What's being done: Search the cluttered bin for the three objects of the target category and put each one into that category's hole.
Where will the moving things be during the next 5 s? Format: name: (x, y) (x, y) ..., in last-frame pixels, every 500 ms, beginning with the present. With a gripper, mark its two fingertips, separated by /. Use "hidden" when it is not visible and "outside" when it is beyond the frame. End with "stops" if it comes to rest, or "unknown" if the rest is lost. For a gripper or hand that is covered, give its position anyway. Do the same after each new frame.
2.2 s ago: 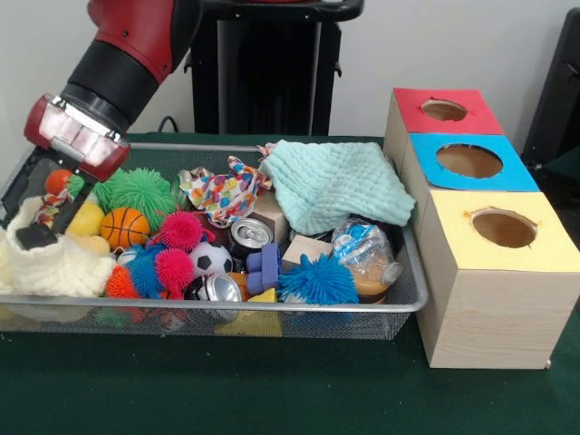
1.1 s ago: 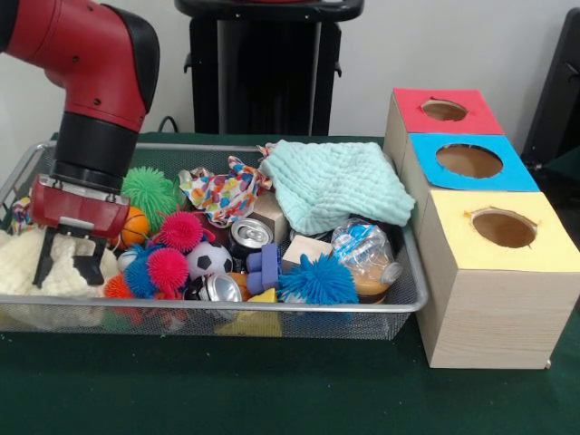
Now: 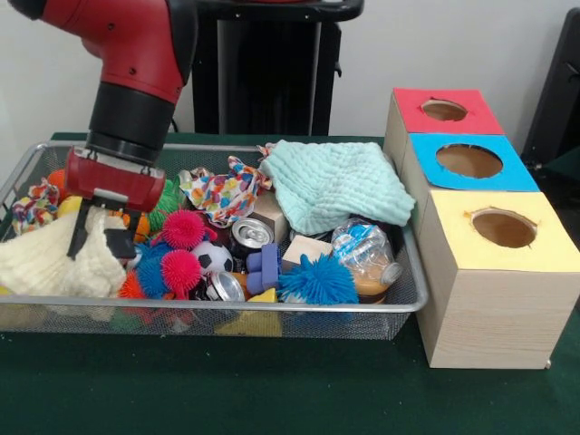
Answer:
cream cloth: (65, 261) (83, 228) (111, 212) (142, 188) (190, 153) (231, 111) (246, 98) (287, 91) (305, 103) (312, 134) (312, 149)
silver toy robot: (117, 247) (145, 198) (170, 157) (191, 111) (224, 62) (257, 20) (276, 5) (313, 5) (322, 27) (293, 136) (279, 193)
gripper: (106, 266)/(76, 260) (137, 217)/(107, 209) (165, 180)/(135, 173) (180, 132)/(151, 125) (228, 82)/(200, 76) (254, 40)/(227, 35) (273, 18)/(248, 13) (327, 15)/(303, 11) (328, 21)/(303, 17) (301, 30)/(269, 25) (289, 33)/(257, 29)

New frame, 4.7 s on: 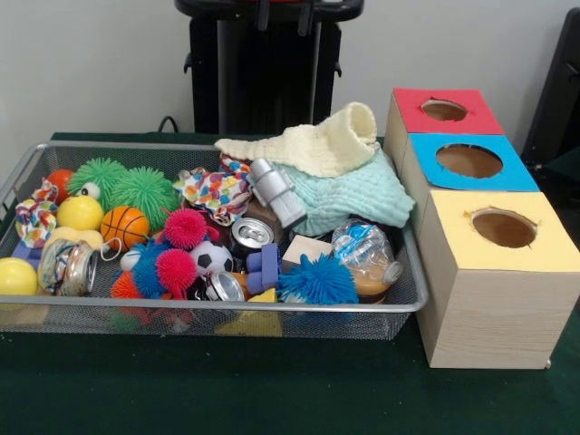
cream cloth: (317, 145) (308, 152) stops
gripper: (295, 31)/(264, 26) (284, 35)/(252, 30) (262, 50)/(230, 47) (270, 71)/(239, 71) (266, 84)/(236, 85) (237, 93)/(208, 94) (223, 109)/(195, 110) (198, 133)/(171, 133) (185, 142)/(157, 144) (183, 139)/(157, 144) (180, 142)/(153, 148)

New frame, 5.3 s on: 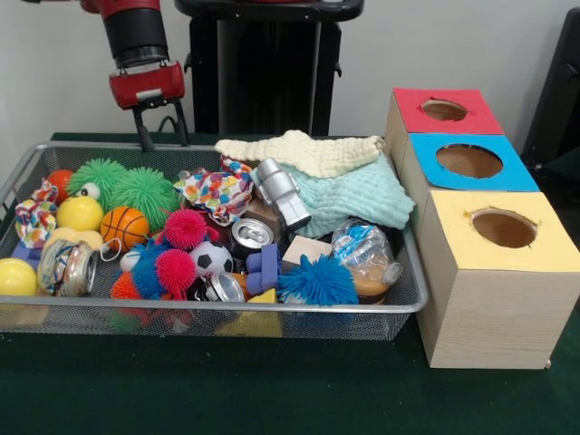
yellow plush toy: (74, 244) (74, 244) (74, 244) (74, 245) (73, 247) (73, 247) (73, 247) (72, 247) (68, 249) (61, 251) (53, 251)
small orange basketball: (125, 228) (125, 228) (125, 229) (125, 232) (125, 234) (125, 234) (125, 234) (123, 235) (114, 238) (107, 243) (103, 251)
yellow ball: (80, 217) (80, 217) (80, 217) (80, 217) (80, 217) (80, 217) (80, 217) (77, 217) (69, 219) (72, 221) (96, 219)
crushed silver can: (67, 268) (67, 268) (67, 269) (67, 272) (66, 274) (66, 274) (66, 274) (66, 274) (65, 277) (63, 280) (63, 284)
gripper: (178, 144)/(151, 150) (154, 187)/(129, 187) (158, 188)/(133, 185) (152, 188)/(126, 185) (128, 172)/(101, 168) (113, 169)/(86, 164) (125, 198)/(99, 194) (133, 213)/(106, 209) (110, 214)/(83, 210) (96, 219)/(70, 214) (84, 237)/(57, 232)

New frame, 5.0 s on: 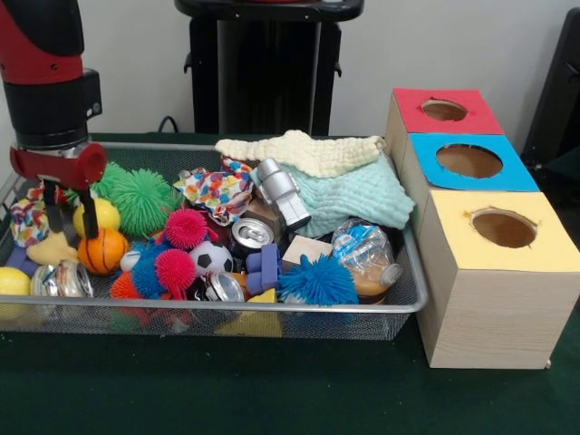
yellow plush toy: (53, 251) (53, 251) (55, 252) (58, 254) (61, 256) (61, 257) (61, 258) (60, 259) (61, 256) (69, 238) (93, 208)
small orange basketball: (103, 251) (110, 247) (114, 244) (114, 241) (115, 239) (115, 239) (115, 239) (115, 239) (115, 239) (116, 237) (129, 232)
yellow ball: (96, 219) (81, 225) (78, 224) (80, 224) (80, 225) (79, 225) (79, 226) (79, 226) (79, 225) (81, 217) (86, 222)
gripper: (84, 237)/(57, 232) (57, 248)/(29, 242) (59, 253)/(31, 247) (79, 265)/(50, 260) (78, 266)/(49, 262) (78, 268)/(49, 264) (81, 268)/(50, 265) (60, 273)/(58, 273) (59, 272)/(57, 271) (69, 242)/(66, 242) (94, 210)/(92, 210)

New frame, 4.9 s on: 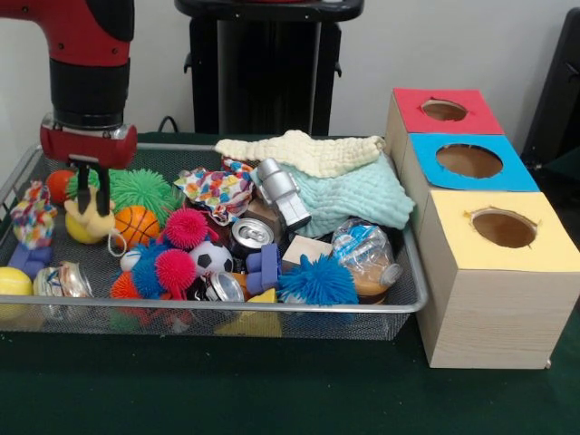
yellow plush toy: (91, 215) (103, 179) (110, 144) (152, 125) (202, 118) (246, 103) (290, 82) (320, 73) (362, 58) (416, 41) (412, 57)
small orange basketball: (135, 228) (102, 246) (101, 251) (108, 247) (113, 241) (116, 237) stops
yellow ball: (88, 222) (76, 223) stops
gripper: (92, 214)/(89, 213) (103, 181)/(100, 180) (107, 142)/(104, 142) (147, 121)/(144, 120) (197, 117)/(195, 117) (254, 98)/(251, 98) (294, 77)/(291, 77) (319, 70)/(317, 69) (363, 55)/(361, 55) (414, 37)/(411, 37) (413, 49)/(411, 48)

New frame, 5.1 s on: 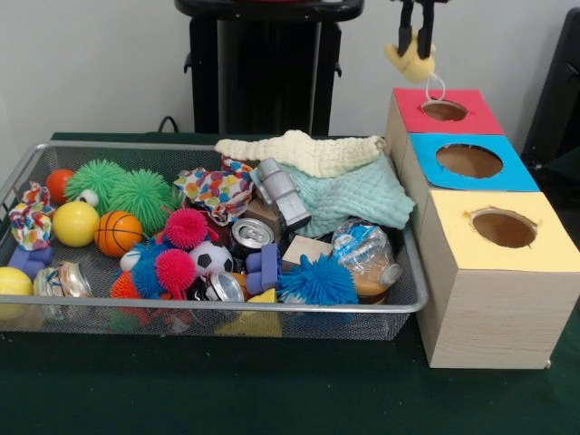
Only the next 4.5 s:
yellow plush toy: (411, 60) (394, 95) (411, 99) (424, 99) (428, 108) (437, 116) (451, 111) (460, 104) (465, 100) (454, 102)
gripper: (409, 56)/(406, 55) (391, 90)/(389, 90) (406, 95)/(404, 95) (422, 94)/(419, 93) (423, 106)/(421, 106) (435, 114)/(433, 114) (450, 110)/(448, 110) (459, 100)/(457, 99) (461, 97)/(459, 97) (452, 99)/(450, 99)

